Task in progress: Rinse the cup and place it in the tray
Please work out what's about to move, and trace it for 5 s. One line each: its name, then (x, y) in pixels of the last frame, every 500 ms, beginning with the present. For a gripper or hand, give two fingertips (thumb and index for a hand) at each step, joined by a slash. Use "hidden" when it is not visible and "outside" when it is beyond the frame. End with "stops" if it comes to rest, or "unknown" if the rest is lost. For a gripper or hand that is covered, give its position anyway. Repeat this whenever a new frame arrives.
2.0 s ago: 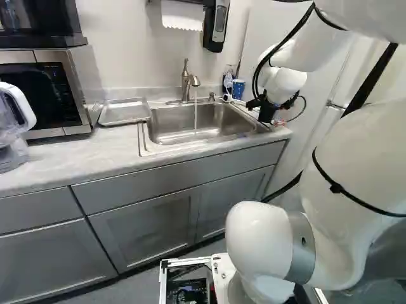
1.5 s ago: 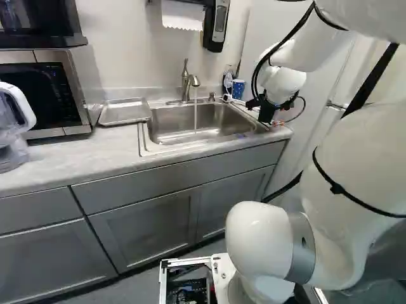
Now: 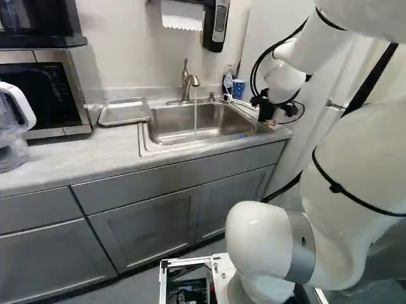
dark blue cup: (267, 111) (267, 111) (267, 111) (267, 111) (267, 111) (267, 111) (267, 111) (268, 111) (268, 108) (267, 101) (258, 96)
black robot gripper: (252, 103)/(283, 111) (251, 104)/(283, 109) (249, 103)/(281, 108) (249, 103)/(280, 108) (249, 103)/(280, 108) (249, 103)/(281, 107) (255, 104)/(277, 107) (258, 105)/(274, 107) (259, 101)/(275, 104) (257, 94)/(274, 97) (249, 91)/(265, 93)

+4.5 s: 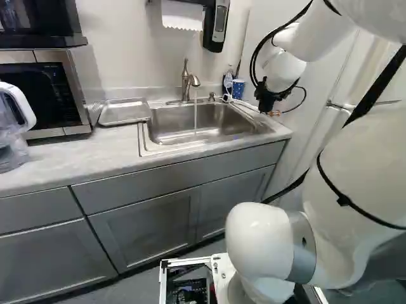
dark blue cup: (267, 101) (258, 96) (244, 96) (235, 100) (225, 104) (219, 108) (214, 111) (208, 114) (203, 115) (199, 115) (198, 115)
black robot gripper: (257, 94)/(274, 97) (249, 91)/(265, 93) (236, 91)/(252, 92) (226, 95)/(243, 96) (217, 99)/(233, 101) (211, 103)/(227, 104) (206, 106)/(222, 107) (200, 108)/(217, 109) (195, 110)/(211, 110) (191, 110)/(208, 110) (189, 110)/(206, 110)

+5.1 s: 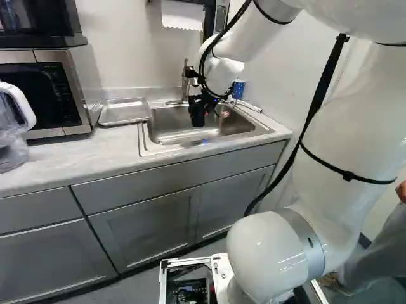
dark blue cup: (197, 115) (196, 116) (196, 117) (196, 117) (196, 117) (196, 117) (196, 117) (196, 117) (196, 117) (194, 117) (190, 118)
silver game controller: hidden hidden hidden hidden hidden (405, 198) (400, 191) (398, 188) (398, 185) (398, 186) (400, 189)
black robot gripper: (189, 110)/(206, 110) (188, 111)/(205, 111) (188, 111)/(205, 111) (187, 111)/(204, 111) (187, 111)/(204, 111) (187, 111)/(204, 111) (187, 111)/(204, 111) (187, 111)/(204, 111) (187, 111)/(204, 111) (185, 112)/(202, 112) (181, 113)/(198, 113)
human hand on the left: (405, 193)/(403, 201) (405, 193)/(403, 200) (405, 193)/(403, 200) (405, 192)/(403, 200) (404, 194)/(402, 200) (402, 198)/(397, 202) (390, 182)/(385, 194) (390, 176)/(383, 184) (391, 174)/(383, 182) outside outside
human hand on the right: outside outside outside outside outside outside (405, 206)/(401, 218) (404, 193)/(391, 204) (404, 190)/(388, 199) stops

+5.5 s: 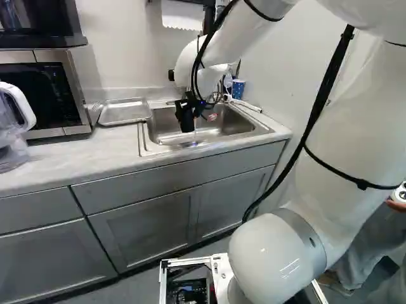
dark blue cup: (186, 120) (177, 120) (171, 109) (169, 97) (165, 89) (161, 83) (160, 81) stops
black robot gripper: (176, 115)/(195, 114) (167, 115)/(186, 113) (161, 105)/(181, 103) (160, 93)/(179, 92) (155, 84)/(175, 84) (151, 77)/(171, 78) (149, 74)/(170, 76) (150, 71)/(171, 77) (150, 68)/(170, 79) (152, 67)/(169, 81) (155, 66)/(168, 82)

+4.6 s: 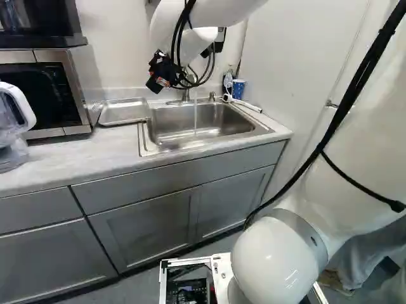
black robot gripper: (152, 67)/(169, 81) (156, 66)/(168, 83) (159, 65)/(166, 85) (162, 65)/(164, 86) (165, 66)/(162, 86) (166, 67)/(161, 86) (166, 66)/(162, 86) (164, 66)/(163, 86) (160, 66)/(165, 84) (157, 66)/(167, 83) (154, 66)/(168, 82)

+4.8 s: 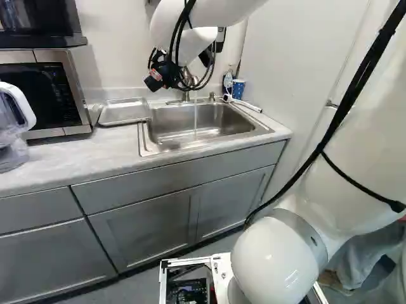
dark blue cup: (159, 80) (159, 80) (159, 80) (160, 80) (159, 80) (159, 80) (148, 81) (137, 81) (126, 82) (125, 86) (126, 94)
black robot gripper: (155, 66)/(168, 82) (152, 67)/(169, 81) (150, 68)/(170, 79) (149, 71)/(170, 77) (149, 73)/(170, 76) (148, 74)/(169, 75) (137, 75)/(158, 76) (126, 76)/(147, 76) (115, 77)/(136, 77) (114, 82)/(135, 81) (115, 90)/(136, 89)
human hand on the left: outside outside outside outside outside outside outside outside (379, 187)/(367, 193) (374, 185)/(369, 193) (370, 181)/(368, 193)

